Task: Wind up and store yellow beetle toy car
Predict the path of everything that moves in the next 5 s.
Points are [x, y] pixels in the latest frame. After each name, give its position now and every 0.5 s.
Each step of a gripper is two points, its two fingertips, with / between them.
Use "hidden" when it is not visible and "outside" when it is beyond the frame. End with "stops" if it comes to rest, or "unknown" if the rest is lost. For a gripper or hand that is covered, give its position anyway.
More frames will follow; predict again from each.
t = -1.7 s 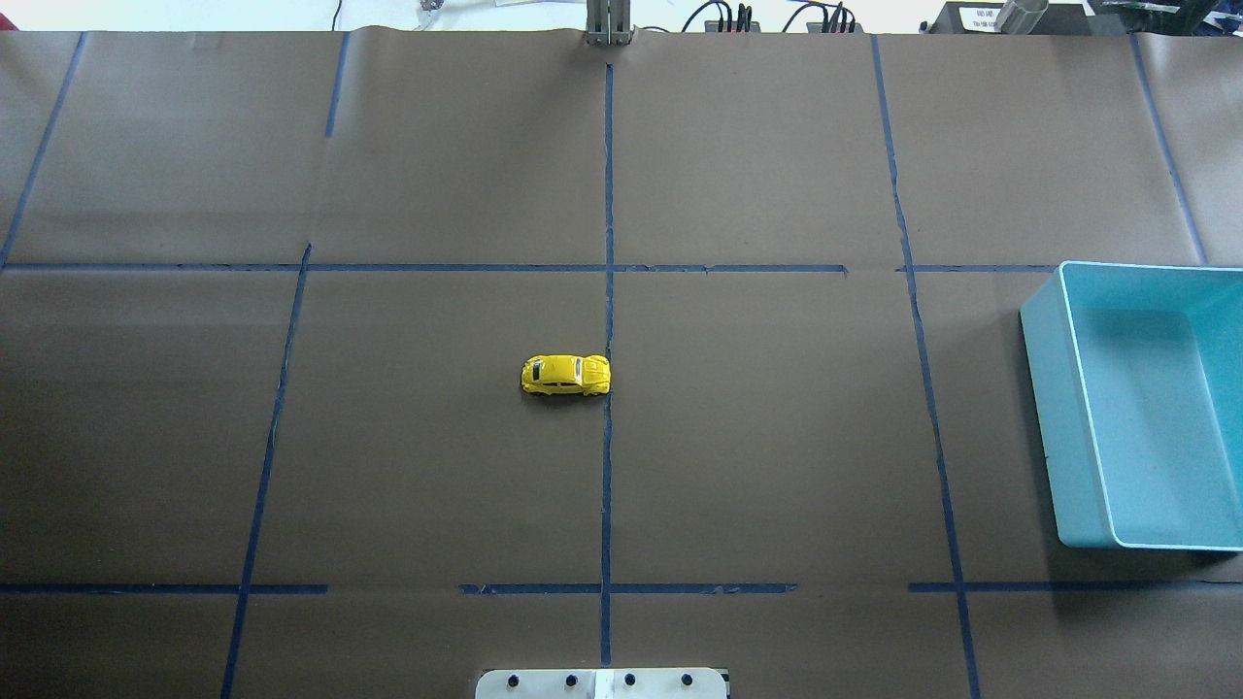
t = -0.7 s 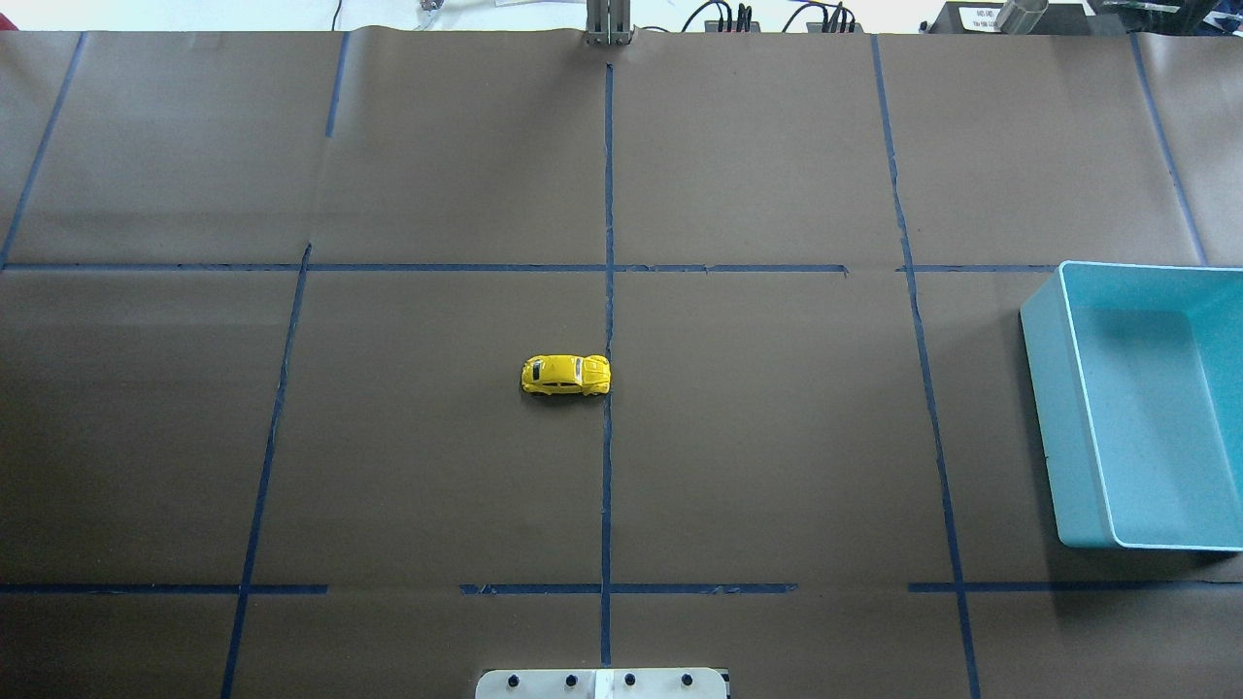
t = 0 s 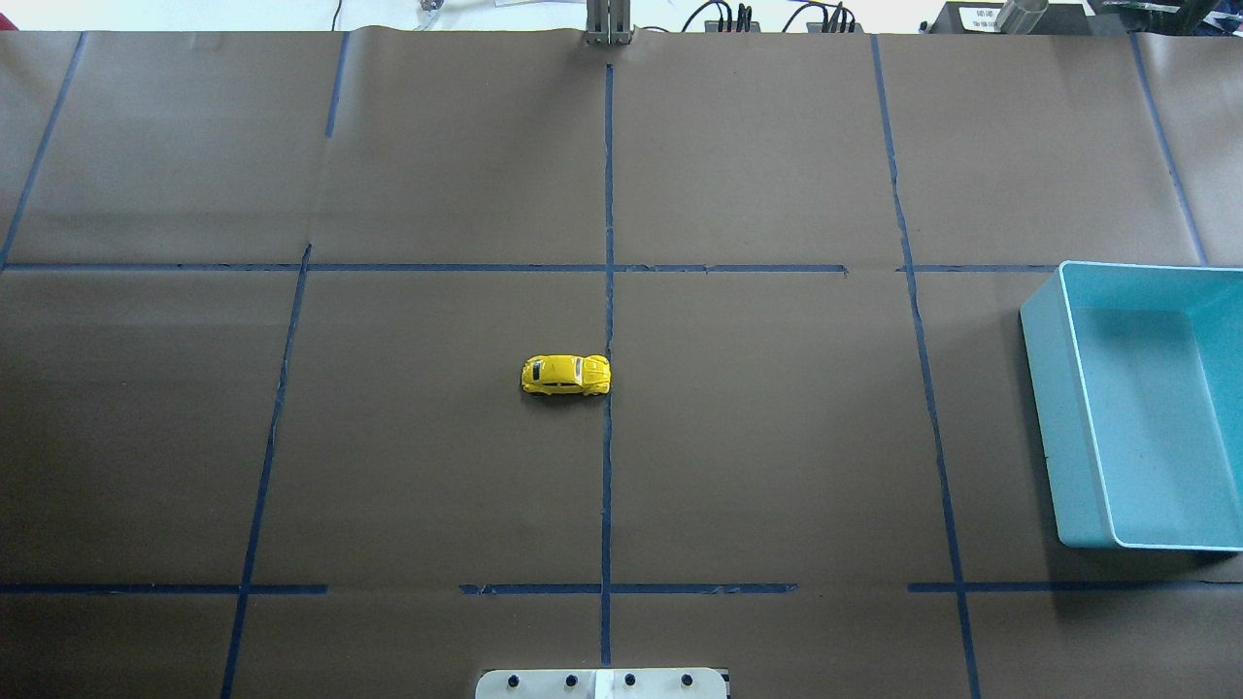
robot's left gripper: outside outside outside [127, 168]/[170, 223] [355, 268]/[368, 336] [450, 314]/[451, 389] [494, 339]/[492, 413] [530, 332]/[529, 402] [557, 322]/[555, 389] [570, 321]/[569, 386] [582, 336]/[579, 401]

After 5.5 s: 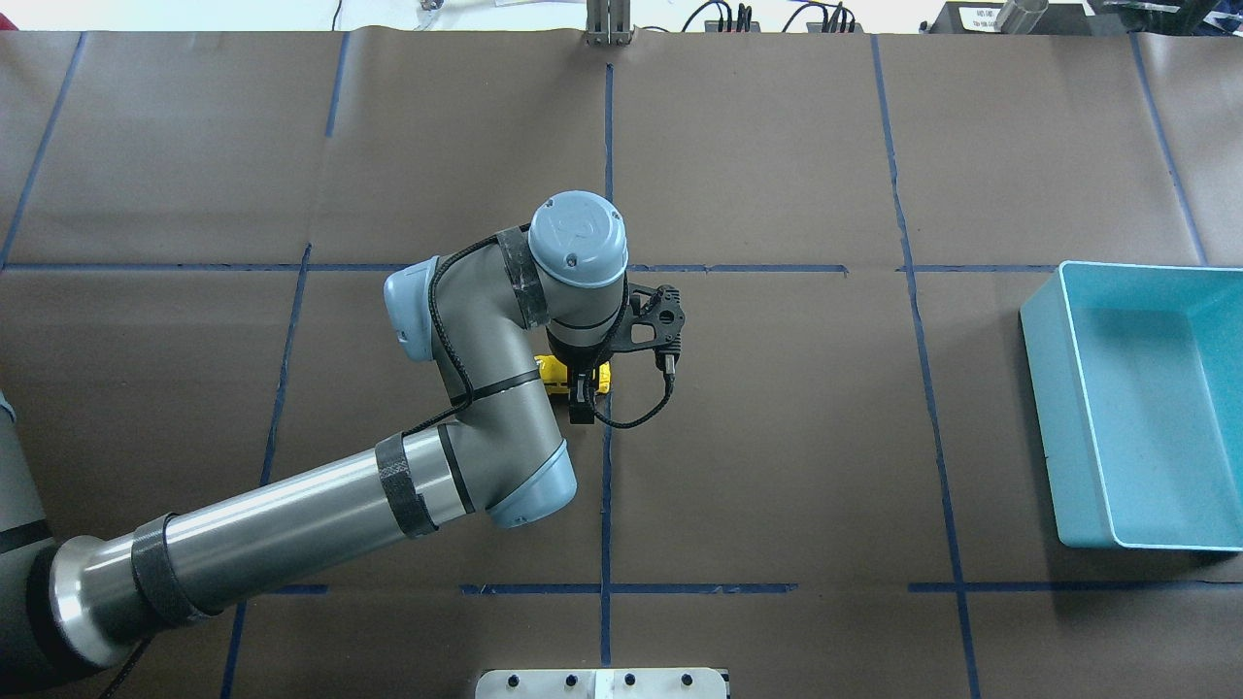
yellow beetle toy car: [565, 375] [566, 372] [571, 365] [573, 361] [567, 361] [555, 363] [510, 368] [456, 375] [460, 369] [464, 363] [709, 365]
robot's left gripper: [586, 349]/[583, 413] [585, 364]/[583, 404] [588, 352]/[586, 388] [595, 347]/[594, 383] [586, 347]/[586, 383] [575, 348]/[574, 385] [533, 356]/[531, 393] [476, 361]/[473, 398] [413, 352]/[410, 389] [364, 339]/[358, 403] [330, 342]/[324, 408]

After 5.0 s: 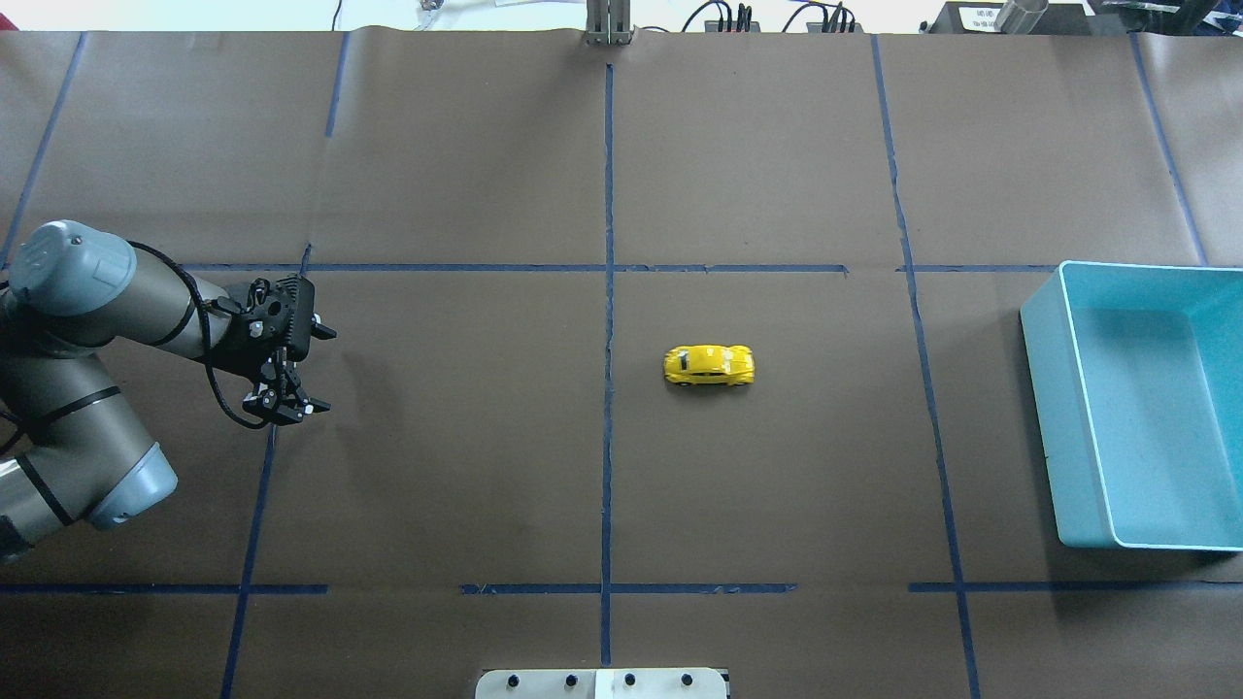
yellow beetle toy car: [709, 365] [952, 363] [970, 362] [983, 361] stops
robot's left gripper: [330, 342]/[324, 408] [255, 299]/[253, 364] [173, 297]/[174, 361] [62, 288]/[78, 348] outside outside outside outside outside outside outside
robot's right gripper: outside outside outside outside outside [1120, 297]/[1178, 258] [1012, 367]/[1047, 306] [992, 403]/[1006, 333] [978, 418]/[984, 348] [965, 410]/[967, 342] [977, 401]/[975, 332]

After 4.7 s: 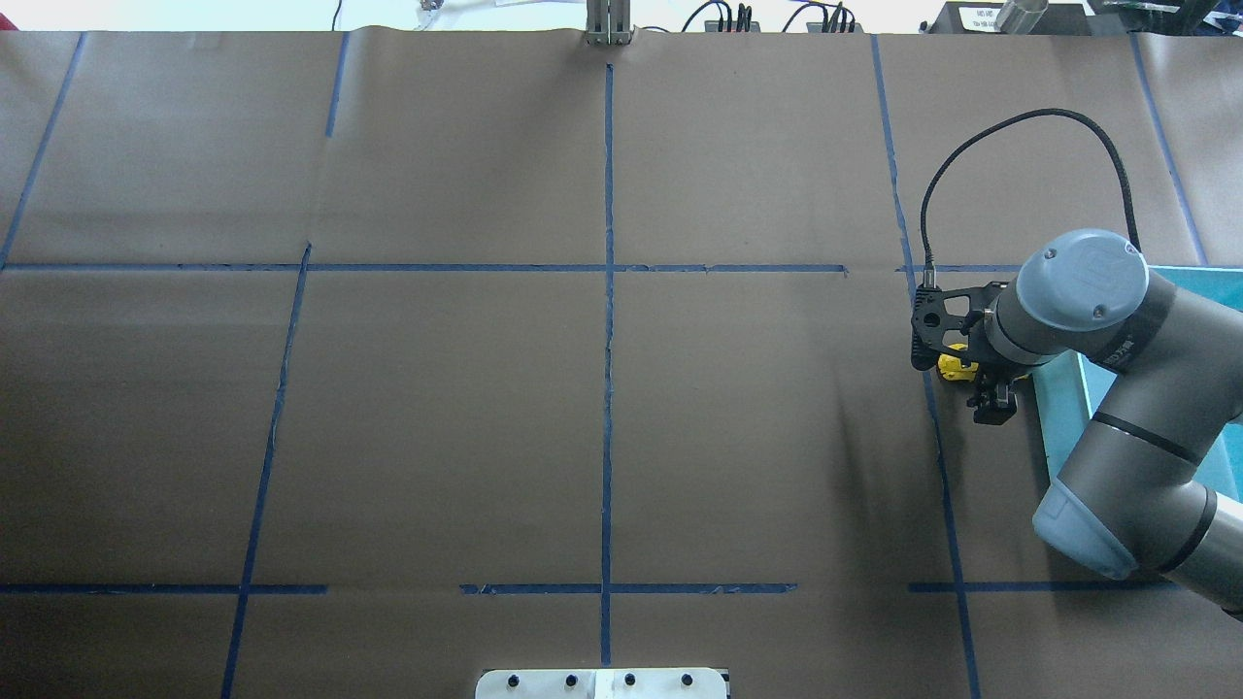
yellow beetle toy car: [983, 361] [983, 361] [983, 361] [1015, 358] [1048, 354] [1083, 356] [1124, 371] [1164, 385] [1165, 391] [1147, 391] [1128, 392]
robot's right gripper: [969, 405]/[970, 336] [979, 402]/[976, 334] [982, 404]/[979, 343] [975, 387]/[974, 353] [999, 370]/[998, 333] [1109, 376]/[1102, 338] [1186, 393]/[1175, 355] [1180, 403]/[1170, 368] [1157, 410]/[1147, 375] [1131, 408]/[1120, 375] [1124, 410]/[1115, 375]

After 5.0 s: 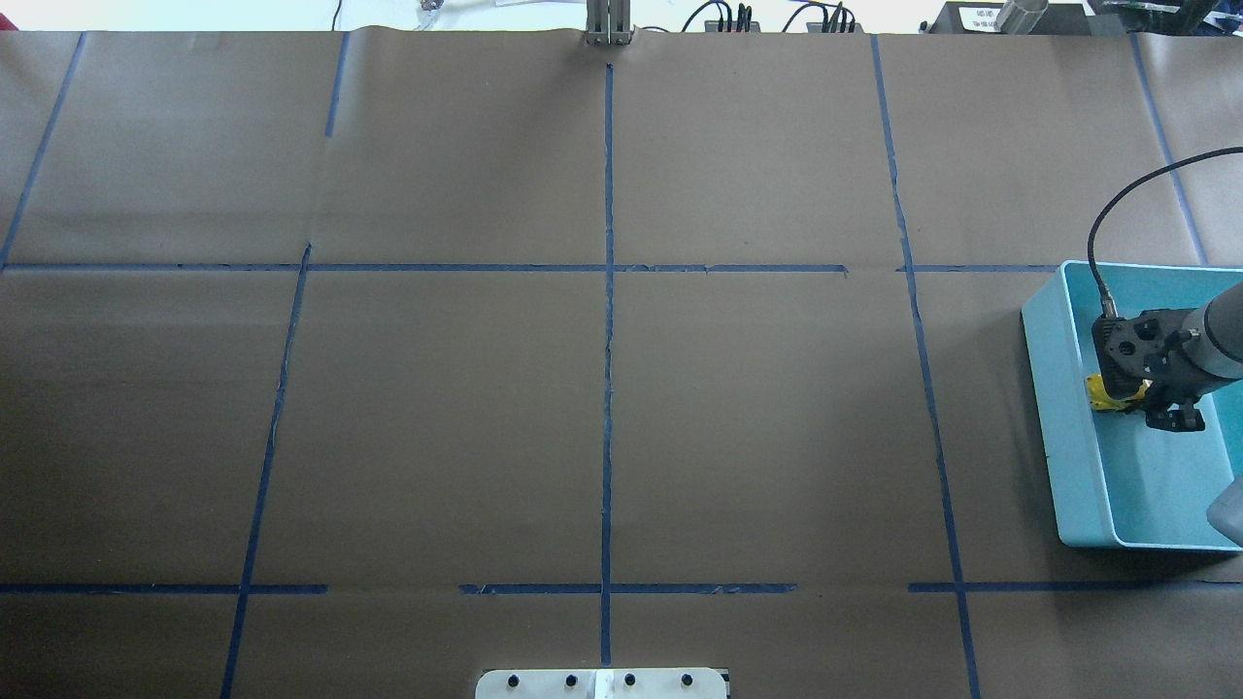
robot's right gripper: [1124, 410]/[1115, 375] [1131, 421]/[1113, 358] [1191, 400]/[1178, 326] outside outside outside outside outside outside outside outside

